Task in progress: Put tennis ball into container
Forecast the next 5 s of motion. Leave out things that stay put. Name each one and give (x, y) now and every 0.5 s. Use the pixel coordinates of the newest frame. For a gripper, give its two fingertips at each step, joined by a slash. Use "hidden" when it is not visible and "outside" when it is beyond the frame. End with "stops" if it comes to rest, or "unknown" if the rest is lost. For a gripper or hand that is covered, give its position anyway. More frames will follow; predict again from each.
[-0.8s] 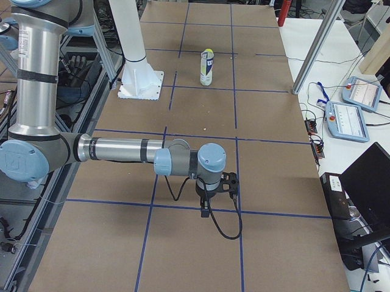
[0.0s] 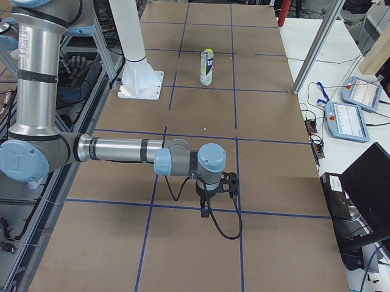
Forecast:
yellow tennis ball: (208, 54) (208, 54) (208, 54) (208, 54) (208, 54) (208, 54) (208, 54) (209, 53) (211, 49) (213, 44) (214, 43)
right gripper: outside outside outside outside (216, 41)/(215, 36) (213, 48)/(213, 44) (211, 54)/(210, 49) (209, 56)/(209, 51) (211, 51)/(211, 46) (214, 46)/(213, 42) (215, 45)/(214, 40)

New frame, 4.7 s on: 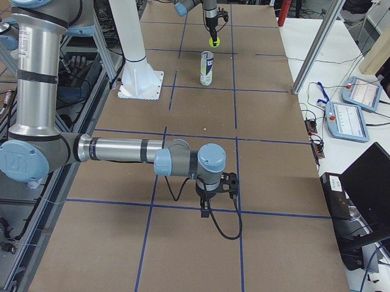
yellow tennis ball: (214, 42) (213, 43) (212, 45) (210, 49) (208, 54) (207, 57) stops
right gripper: (215, 44)/(214, 40) (214, 46)/(214, 41) (213, 48)/(213, 42) (212, 50)/(212, 44) (211, 52)/(210, 45) (218, 40)/(218, 33) (225, 27)/(225, 21) outside outside outside outside

